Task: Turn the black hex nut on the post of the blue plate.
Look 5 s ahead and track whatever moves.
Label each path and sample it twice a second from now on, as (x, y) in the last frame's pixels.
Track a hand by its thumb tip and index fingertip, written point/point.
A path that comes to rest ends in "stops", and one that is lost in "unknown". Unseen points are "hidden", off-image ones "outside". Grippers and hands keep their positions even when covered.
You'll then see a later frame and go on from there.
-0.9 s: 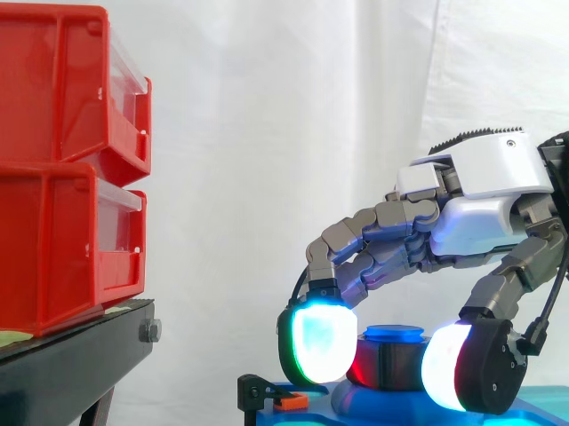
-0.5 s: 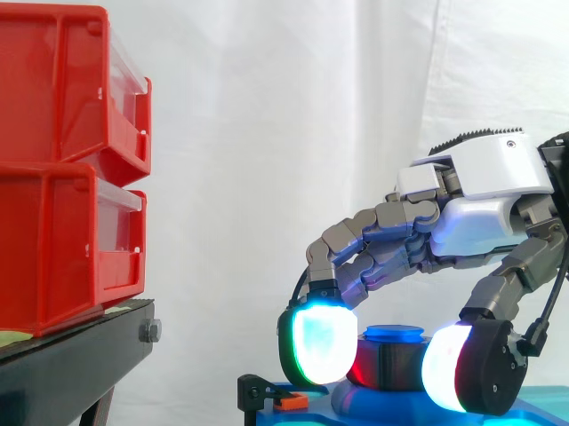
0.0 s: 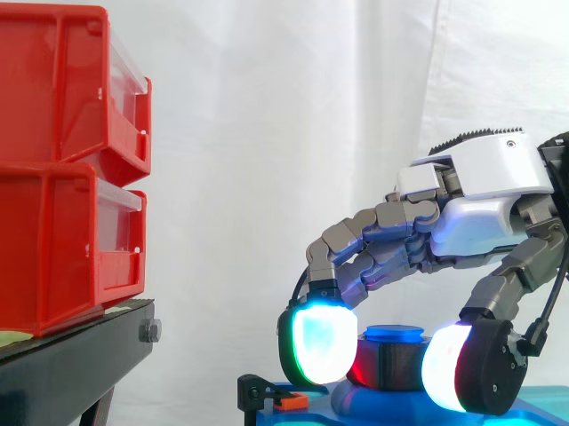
robot hand: (437, 390)/(327, 371) (436, 403)/(330, 386) (423, 389)/(331, 384) (421, 387)/(333, 382) (423, 390)/(333, 381) (427, 370)/(327, 375) (426, 253)/(308, 302) (498, 117)/(387, 221) (567, 44)/(486, 116) (567, 151)/(543, 209) (567, 151)/(536, 206)

